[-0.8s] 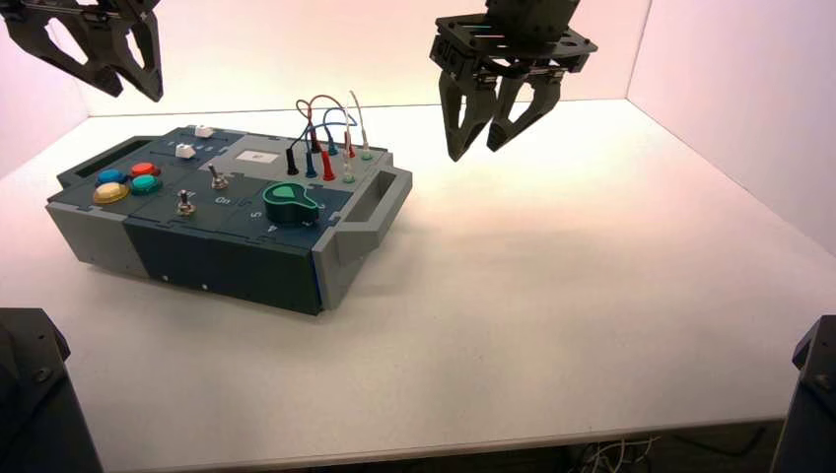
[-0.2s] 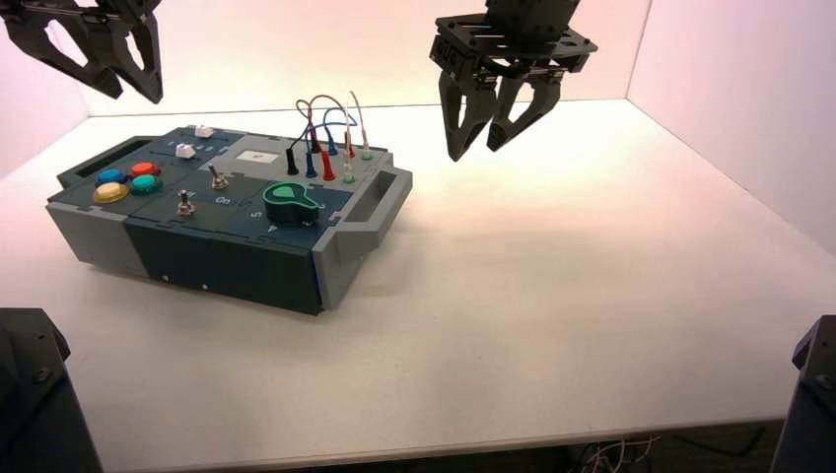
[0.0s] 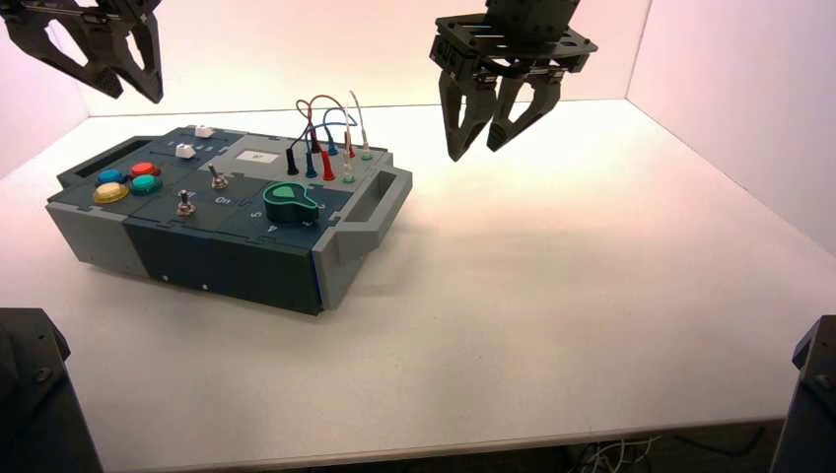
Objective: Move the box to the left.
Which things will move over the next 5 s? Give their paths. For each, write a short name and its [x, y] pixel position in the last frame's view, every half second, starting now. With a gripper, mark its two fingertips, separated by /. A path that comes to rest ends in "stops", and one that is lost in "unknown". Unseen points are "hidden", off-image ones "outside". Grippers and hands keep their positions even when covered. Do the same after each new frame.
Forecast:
grey and blue control box: [229, 213] [229, 213] [229, 213] [229, 213] [221, 212] [203, 210] [190, 209] [188, 208] [188, 208] [188, 208] [166, 205]
robot's left gripper: [68, 84]/[168, 100] [60, 88]/[161, 103] [35, 78]/[106, 84] [64, 76]/[64, 76] [52, 108]/[53, 108] [28, 91]/[28, 91] outside outside [19, 63]/[19, 63] [50, 108]/[50, 108] [47, 120]/[47, 120]
robot's right gripper: [439, 157]/[513, 142] [441, 156]/[511, 143] [459, 183]/[484, 177] [439, 197]/[452, 193] [405, 186]/[417, 183] [379, 195]/[391, 192] [333, 184]/[347, 181] [303, 193]/[317, 190] [328, 173]/[334, 171] [368, 208]/[373, 207] [346, 210]/[351, 208]

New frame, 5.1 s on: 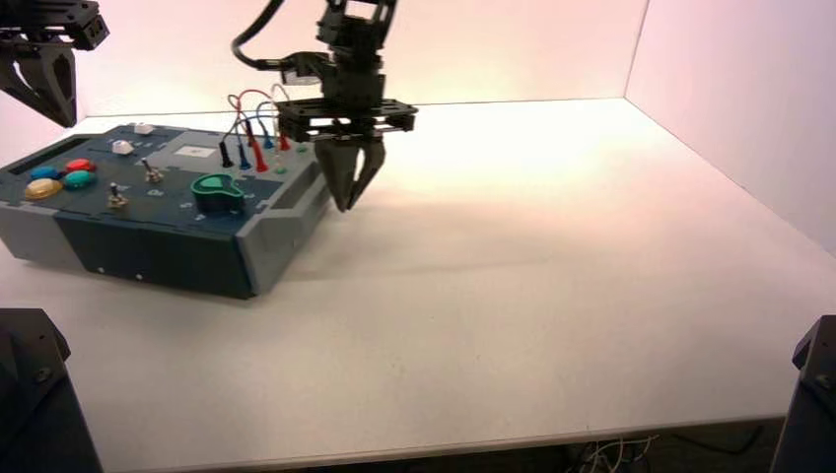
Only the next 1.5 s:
grey and blue control box: [161, 204] [138, 201] stops
robot's left gripper: [47, 120]/[47, 120] [45, 115]/[45, 115] [95, 103]/[95, 103] [104, 45]/[165, 50]
robot's right gripper: [335, 209]/[340, 208] [308, 208]/[313, 207] [378, 153]/[382, 152] [451, 35]/[519, 31]

